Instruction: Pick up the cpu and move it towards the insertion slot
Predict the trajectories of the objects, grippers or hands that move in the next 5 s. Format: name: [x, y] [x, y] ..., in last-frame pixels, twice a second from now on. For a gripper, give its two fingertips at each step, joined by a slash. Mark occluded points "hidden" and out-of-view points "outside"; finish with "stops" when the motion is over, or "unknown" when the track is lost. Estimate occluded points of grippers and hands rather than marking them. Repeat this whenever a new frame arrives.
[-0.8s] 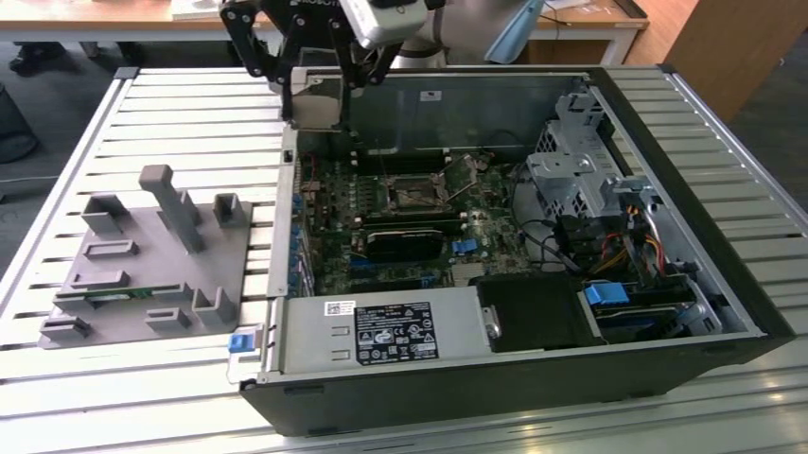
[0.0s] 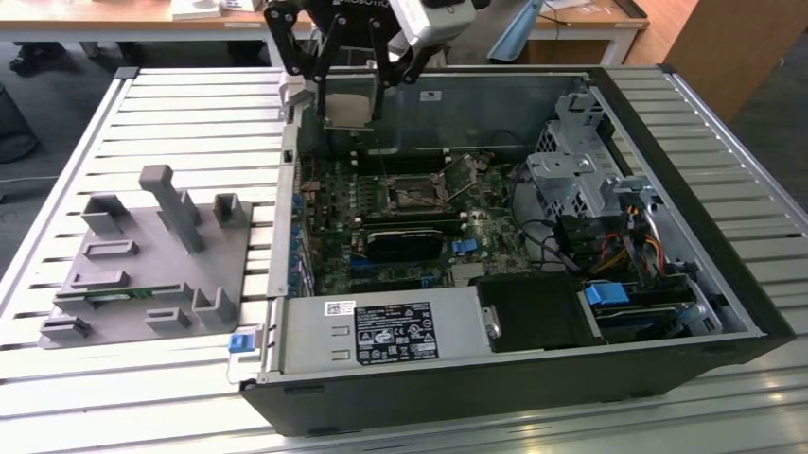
silver square CPU: [348, 111] [359, 111] [370, 110] [380, 109] [385, 107] [390, 102] [393, 96] [396, 90] [400, 84] [405, 79] [413, 76]
gripper: [372, 112]/[325, 109] [383, 112]/[337, 109] [395, 111]/[349, 110] [402, 108]/[356, 109] [406, 106]/[362, 107] [411, 103]/[367, 104] [412, 98]/[369, 99] [412, 91]/[370, 92] [416, 82]/[374, 83] [425, 78]/[384, 79] [433, 75]/[394, 75]

